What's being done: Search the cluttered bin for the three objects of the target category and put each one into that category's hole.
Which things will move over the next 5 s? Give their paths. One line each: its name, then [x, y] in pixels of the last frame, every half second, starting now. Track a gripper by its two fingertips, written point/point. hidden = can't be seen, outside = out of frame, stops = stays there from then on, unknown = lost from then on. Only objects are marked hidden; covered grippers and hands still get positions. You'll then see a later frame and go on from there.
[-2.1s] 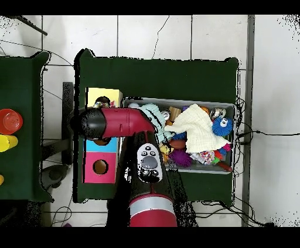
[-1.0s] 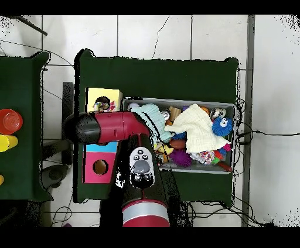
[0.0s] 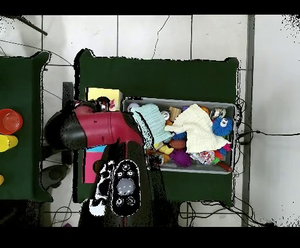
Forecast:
robot gripper: [97, 109]/[104, 109] [97, 106]/[104, 106] [99, 107]/[106, 107] [100, 108]/[106, 108] [100, 109]/[107, 109] [100, 109]/[107, 109] [99, 108]/[105, 108] [97, 107]/[103, 107] [97, 112]/[103, 112] [98, 117]/[105, 117] [100, 119]/[106, 119]

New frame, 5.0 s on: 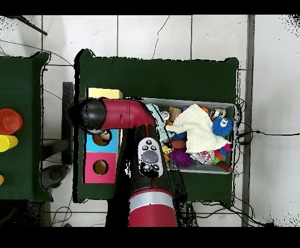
robot gripper: [100, 119]/[106, 119] [98, 115]/[105, 115] [98, 112]/[104, 112] [99, 109]/[105, 109] [100, 109]/[107, 109] [101, 109]/[107, 109] [100, 109]/[106, 109] [97, 109]/[103, 109] [95, 110]/[102, 110] [100, 118]/[107, 119] [106, 125]/[113, 127]

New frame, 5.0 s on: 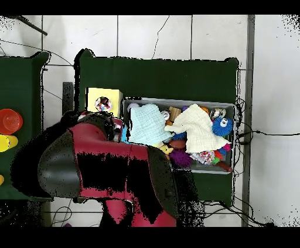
robot gripper: [106, 125]/[113, 127] [106, 125]/[113, 127] [107, 125]/[114, 127] [110, 127]/[117, 128] [113, 129]/[120, 131] [120, 122]/[127, 124] [125, 112]/[131, 114] [122, 108]/[129, 109] [119, 106]/[125, 107] [115, 105]/[121, 106] [111, 105]/[118, 106]

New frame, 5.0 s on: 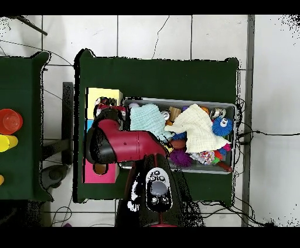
robot gripper: [112, 105]/[118, 106] [110, 105]/[117, 106] [109, 104]/[116, 105] [109, 103]/[116, 104] [109, 103]/[116, 104] [109, 104]/[116, 105] [109, 101]/[116, 102] [108, 97]/[115, 98] [108, 98]/[114, 99] [107, 102]/[114, 103] [106, 104]/[112, 105]

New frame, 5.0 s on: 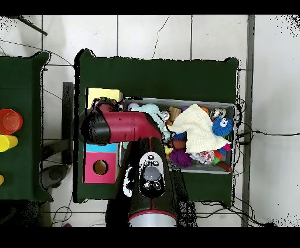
robot gripper: [106, 104]/[112, 105] [104, 104]/[110, 105] [99, 104]/[106, 105] [97, 107]/[104, 108] [97, 107]/[104, 108] [97, 108]/[104, 109] [98, 109]/[104, 109] [98, 109]/[105, 110] [98, 109]/[104, 109] [96, 108]/[102, 109] [95, 111]/[102, 112]

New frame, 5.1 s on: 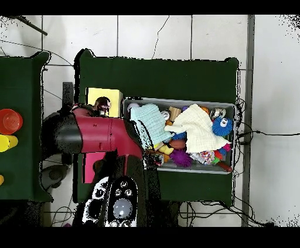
robot gripper: [95, 111]/[102, 112] [110, 122]/[116, 124] [133, 131]/[139, 134] [148, 139]/[155, 142] [161, 146]/[167, 148] [171, 150]/[177, 153] [172, 153]/[179, 154] [172, 158]/[179, 159] [176, 159]/[183, 160] [185, 160]/[191, 160] [194, 157]/[201, 157]

